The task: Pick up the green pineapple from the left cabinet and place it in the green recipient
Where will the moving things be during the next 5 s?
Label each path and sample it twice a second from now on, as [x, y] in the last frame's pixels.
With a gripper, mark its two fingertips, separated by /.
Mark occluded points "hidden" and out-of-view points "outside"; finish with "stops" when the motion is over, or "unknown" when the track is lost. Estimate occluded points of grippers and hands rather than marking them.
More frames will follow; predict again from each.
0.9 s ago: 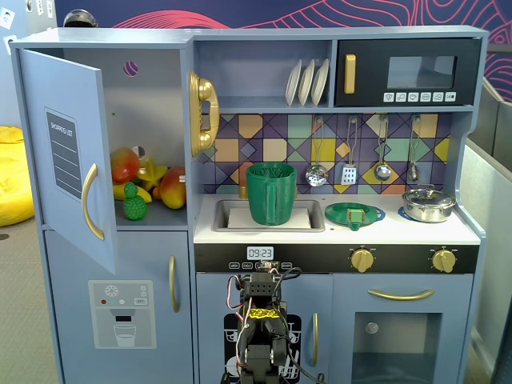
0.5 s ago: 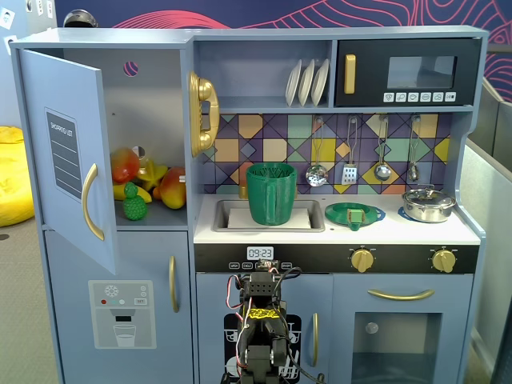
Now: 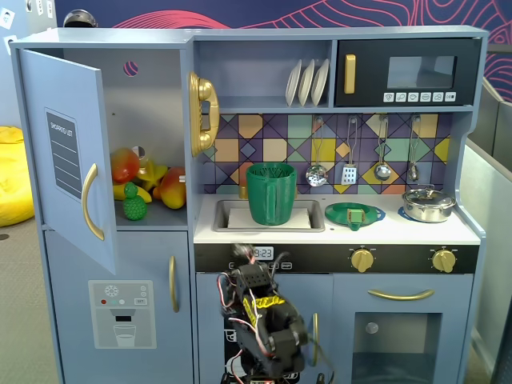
green toy pineapple: [134, 202] [134, 202] [134, 202] [134, 202] [134, 202] [134, 202] [134, 201] [135, 196] [155, 186] [210, 168] hidden
gripper: [238, 319]/[238, 319] [176, 219]/[179, 193] [166, 202]/[164, 175] [163, 198]/[158, 173] [155, 195]/[150, 170] [151, 196]/[145, 171] [144, 193]/[138, 170] [136, 193]/[134, 187] [152, 175]/[149, 170] [219, 162]/[217, 156] [263, 142]/[261, 135]

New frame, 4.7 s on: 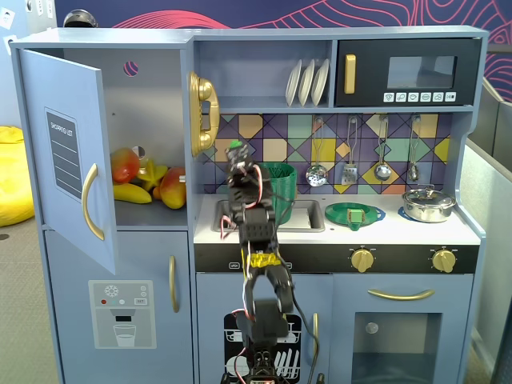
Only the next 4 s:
gripper: [245, 153]/[243, 147] [271, 138]/[270, 132] [275, 140]/[273, 116] [272, 158]/[270, 135] [271, 271]/[273, 258] [268, 336]/[270, 330] [271, 347]/[272, 343] [272, 344]/[272, 337] [272, 343]/[273, 336]

